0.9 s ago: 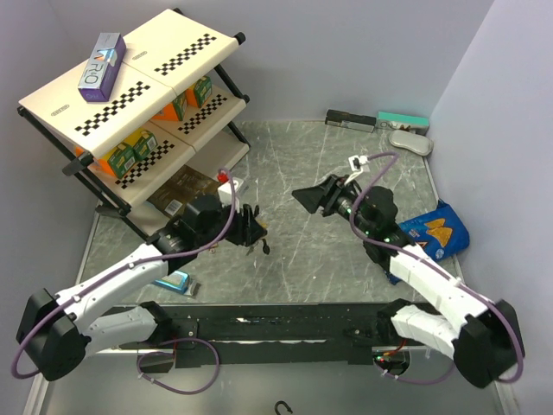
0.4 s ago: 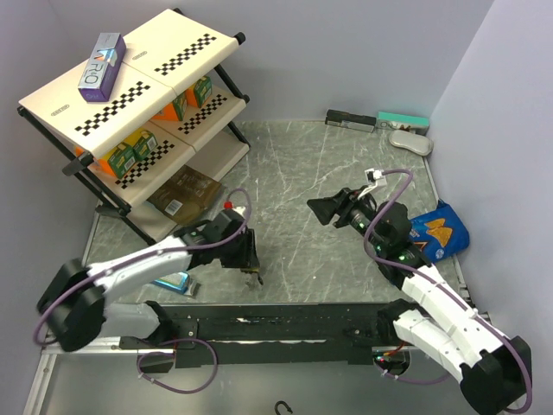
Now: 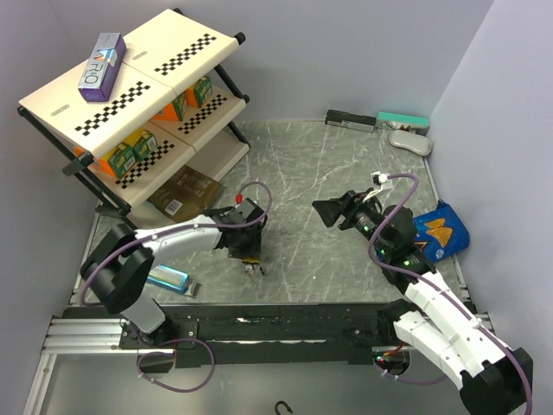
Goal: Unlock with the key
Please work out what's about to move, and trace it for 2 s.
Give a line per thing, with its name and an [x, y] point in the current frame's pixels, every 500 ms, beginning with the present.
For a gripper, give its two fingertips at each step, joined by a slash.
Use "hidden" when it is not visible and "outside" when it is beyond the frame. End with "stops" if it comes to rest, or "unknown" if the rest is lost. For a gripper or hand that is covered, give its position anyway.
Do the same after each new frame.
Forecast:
yellow padlock with black shackle: [250, 256] [246, 249] [241, 241] stops
bunch of black-headed keys: [254, 269] [251, 263] [246, 255] stops
robot's left gripper: [244, 256]/[258, 256] [241, 250]/[255, 251] [235, 243]/[248, 243] [225, 235]/[250, 237] [226, 188]/[254, 189]

